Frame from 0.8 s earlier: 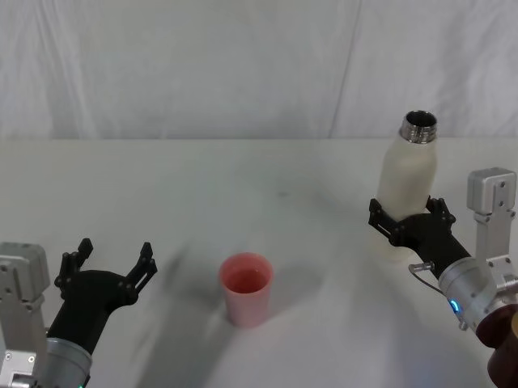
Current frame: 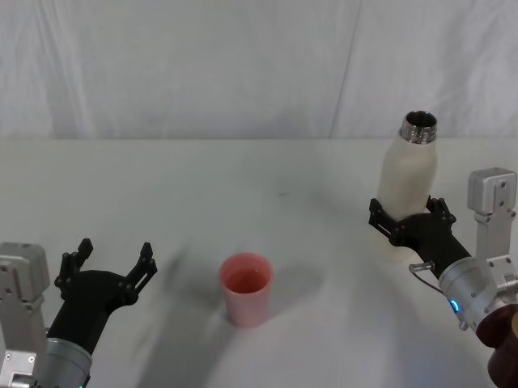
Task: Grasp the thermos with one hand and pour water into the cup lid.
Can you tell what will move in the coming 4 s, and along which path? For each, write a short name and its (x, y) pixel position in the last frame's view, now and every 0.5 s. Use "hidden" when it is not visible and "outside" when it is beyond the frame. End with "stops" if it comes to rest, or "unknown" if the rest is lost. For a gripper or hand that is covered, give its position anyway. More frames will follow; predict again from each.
robot's right gripper: (401, 201) (399, 200) (395, 203) (393, 206) (396, 211) (401, 218) (410, 227) (417, 221) (405, 231)

